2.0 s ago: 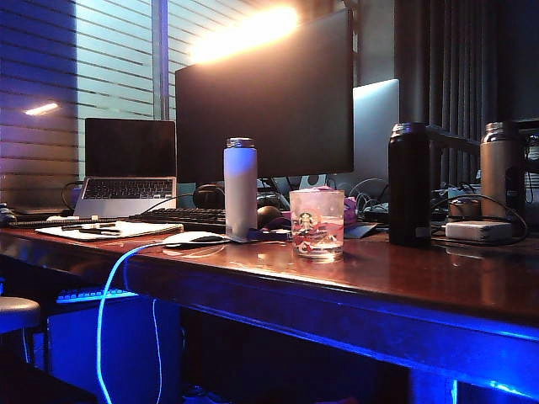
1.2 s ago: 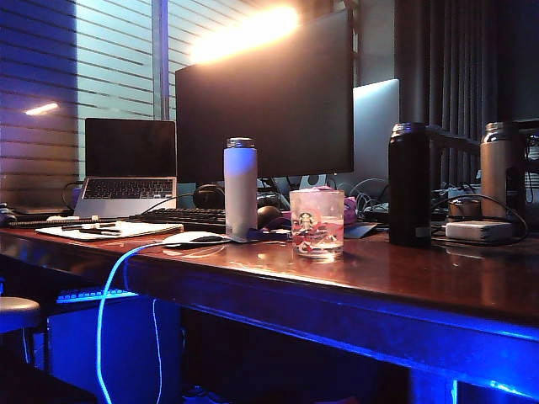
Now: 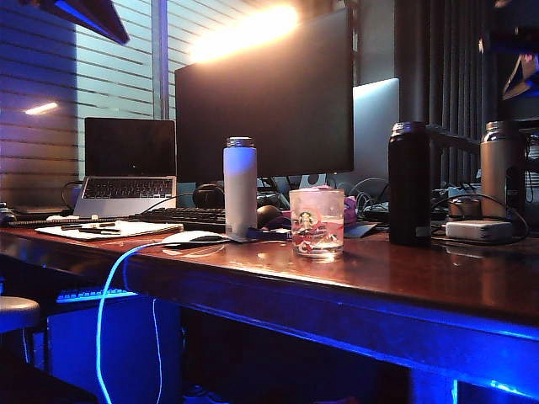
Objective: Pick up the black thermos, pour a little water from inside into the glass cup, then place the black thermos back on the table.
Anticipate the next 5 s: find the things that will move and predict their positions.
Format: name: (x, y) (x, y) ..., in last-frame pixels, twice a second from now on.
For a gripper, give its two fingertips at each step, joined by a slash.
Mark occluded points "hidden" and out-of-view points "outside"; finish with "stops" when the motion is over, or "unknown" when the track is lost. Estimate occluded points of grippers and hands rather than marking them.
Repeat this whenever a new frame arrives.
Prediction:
robot's left gripper: (128, 45)/(128, 45) (130, 44)/(130, 44) (173, 14)/(173, 14) stops
robot's right gripper: (500, 86)/(503, 87) (488, 112)/(490, 112) (469, 151)/(472, 151) (435, 147)/(491, 145) (403, 177)/(457, 176) (396, 183)/(447, 182) (389, 177)/(439, 177) (384, 183)/(432, 182) (382, 183)/(430, 182) (385, 188)/(433, 187) (391, 189)/(426, 188)

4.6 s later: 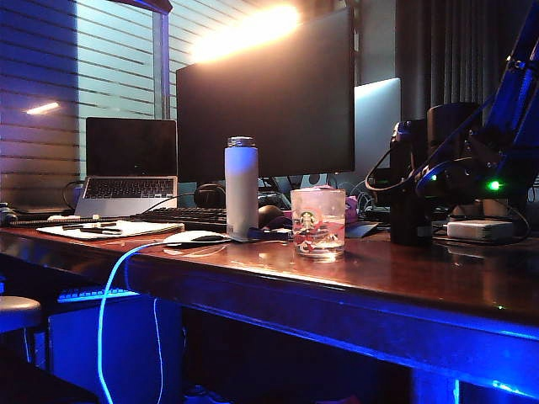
black thermos: (409, 184) (413, 184) (425, 180) (423, 169) (395, 170) (393, 178) (392, 186) (394, 193) (399, 198) (400, 181) (390, 174)
robot's right gripper: (386, 189)/(434, 188) (391, 189)/(426, 189) (401, 186)/(437, 184) (398, 175)/(434, 173) (368, 176)/(404, 171) (361, 195)/(395, 181) (363, 203)/(391, 181) (368, 214)/(389, 186) (378, 217)/(396, 186) (380, 198)/(397, 166) (371, 193)/(384, 159)

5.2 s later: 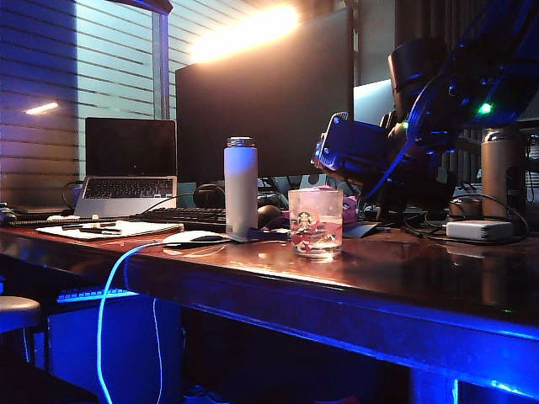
black thermos: (387, 172) (388, 171) (388, 172) (389, 171) (390, 171) (391, 171) (391, 171) (389, 172) (399, 170) (430, 160) (418, 165)
robot's right gripper: (370, 193)/(382, 158) (374, 193)/(382, 157) (374, 193)/(382, 157) (376, 193)/(383, 157) (377, 194)/(383, 157) (377, 194)/(383, 157) (377, 194)/(383, 157) (369, 193)/(381, 158) (363, 177)/(393, 157) (399, 171)/(436, 161) (383, 168)/(420, 164)

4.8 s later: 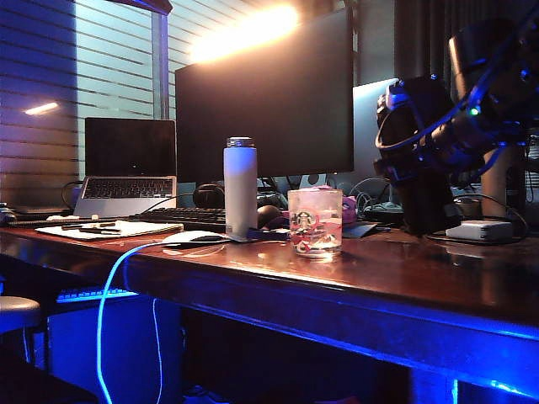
black thermos: (417, 163) (419, 166) (427, 174) (427, 178) (426, 181) stops
robot's right gripper: (386, 172)/(422, 165) (383, 170)/(419, 168) (390, 179)/(426, 179) (390, 183)/(426, 183) (387, 187)/(424, 186) (384, 186)/(432, 186) (387, 184)/(437, 184) (391, 154)/(441, 155) (406, 155)/(460, 155) (478, 83)/(483, 84) outside

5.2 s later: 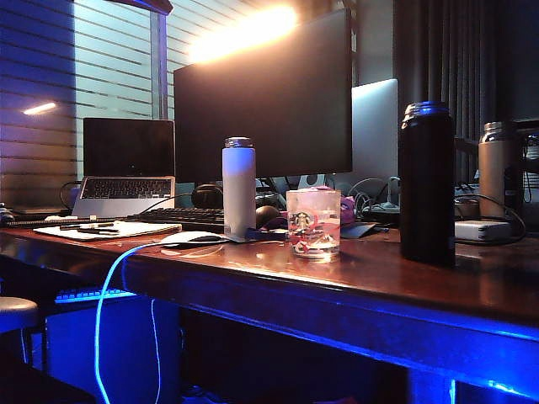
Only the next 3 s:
robot's left gripper: (174, 14)/(174, 14) (174, 14)/(174, 14) (174, 14)/(174, 14) (174, 14)/(174, 14) (144, 7)/(144, 7) outside outside

